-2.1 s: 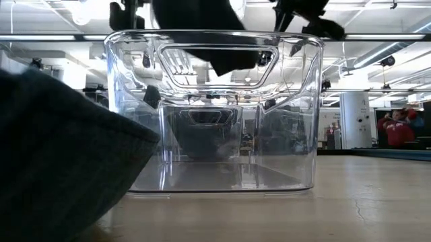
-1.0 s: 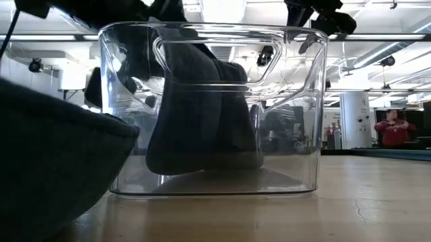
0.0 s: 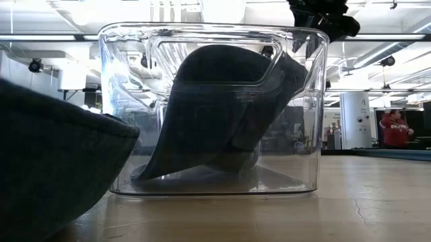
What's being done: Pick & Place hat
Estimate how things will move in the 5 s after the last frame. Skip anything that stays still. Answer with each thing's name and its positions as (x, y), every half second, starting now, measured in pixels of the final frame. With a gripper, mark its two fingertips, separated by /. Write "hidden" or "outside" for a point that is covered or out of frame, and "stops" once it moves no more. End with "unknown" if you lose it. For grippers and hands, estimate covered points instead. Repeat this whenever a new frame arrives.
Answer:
dark grey baseball cap: (48, 158) (48, 158) (78, 106) (108, 53) (138, 1) (225, 11) (215, 25) (182, 39) (185, 52) (198, 66) (210, 79)
robot's left gripper: outside outside outside outside outside outside outside outside outside outside (234, 32)/(234, 32)
robot's right gripper: (293, 53)/(306, 59) (300, 61)/(312, 67) (300, 61)/(312, 67) (300, 61)/(311, 66) (299, 44)/(310, 52) (303, 34)/(314, 43) (306, 37)/(316, 46) (307, 39)/(317, 47) (307, 40)/(317, 47) (312, 50)/(323, 57) (315, 52)/(325, 59)

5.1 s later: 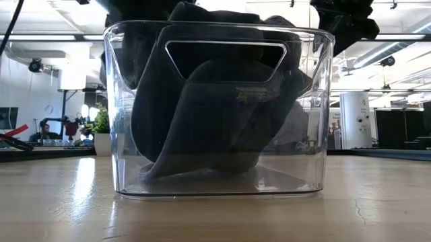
robot's left gripper: (230, 47)/(232, 42) (186, 3)/outside outside outside (104, 4)/outside (87, 28)/(74, 5) (88, 30)/(76, 7) (93, 64)/(83, 43) (99, 64)/(89, 43) stops
robot's right gripper: (316, 53)/(326, 60) (314, 52)/(324, 60) (317, 26)/(321, 39) outside/(339, 3) outside outside/(327, 14) (327, 32)/(319, 53) (330, 69)/(325, 89) (342, 60)/(336, 80) (342, 46)/(335, 67) (342, 48)/(335, 69)

